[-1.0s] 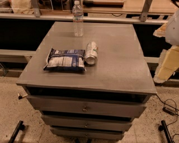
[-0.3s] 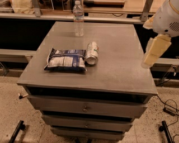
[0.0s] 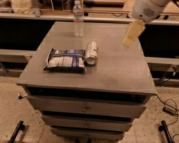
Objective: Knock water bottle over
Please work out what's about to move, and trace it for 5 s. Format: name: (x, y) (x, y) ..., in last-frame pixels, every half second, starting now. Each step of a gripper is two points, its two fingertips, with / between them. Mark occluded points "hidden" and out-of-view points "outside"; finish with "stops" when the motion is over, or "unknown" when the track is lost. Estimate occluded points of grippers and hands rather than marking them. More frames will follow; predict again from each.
robot gripper with yellow fingers: (124, 48)/(129, 15) (110, 41)/(119, 14) (104, 41)/(114, 16) (100, 41)/(111, 18) (93, 35)/(107, 15) (91, 37)/(105, 16) (85, 33)/(100, 13) (80, 30)/(95, 12) (76, 27)/(90, 10) (72, 25)/(86, 9) (68, 22)/(81, 8)

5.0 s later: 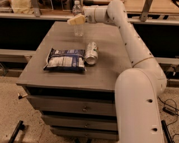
clear plastic water bottle: (78, 20) (79, 19) (87, 19) (93, 21) (91, 23) (92, 33) (92, 38) (91, 40) (87, 44) (88, 45) (88, 45)
silver soda can: (92, 53) (92, 53) (92, 53) (92, 53) (92, 53) (92, 55) (91, 57) stops
robot gripper with yellow fingers: (68, 22)/(81, 8) (70, 18)/(77, 10) (78, 19)/(84, 12) (85, 22)/(90, 15) (83, 26)/(88, 18) (84, 36)/(87, 27) (84, 42)/(87, 33) (83, 46)/(86, 35) (80, 53)/(85, 35) (82, 53)/(86, 34) (86, 51)/(91, 32)

